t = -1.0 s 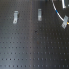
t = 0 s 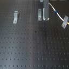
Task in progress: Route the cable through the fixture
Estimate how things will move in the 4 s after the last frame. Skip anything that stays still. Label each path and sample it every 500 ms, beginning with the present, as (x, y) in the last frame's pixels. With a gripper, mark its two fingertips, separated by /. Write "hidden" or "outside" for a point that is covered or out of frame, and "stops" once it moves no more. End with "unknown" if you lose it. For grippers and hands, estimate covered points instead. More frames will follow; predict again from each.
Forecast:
white cable with colored tape: (56, 13) (55, 11) (53, 11) (52, 13) (51, 13) (51, 12) (51, 12) (51, 11) (51, 11)
robot gripper: (42, 2)/(42, 1) (41, 5)/(41, 4) (38, 5)/(38, 4) (35, 5)/(36, 4) (35, 5)/(36, 4) (35, 6)/(36, 5) (35, 7)/(36, 6) (36, 9)/(36, 8) (35, 10)/(36, 10)

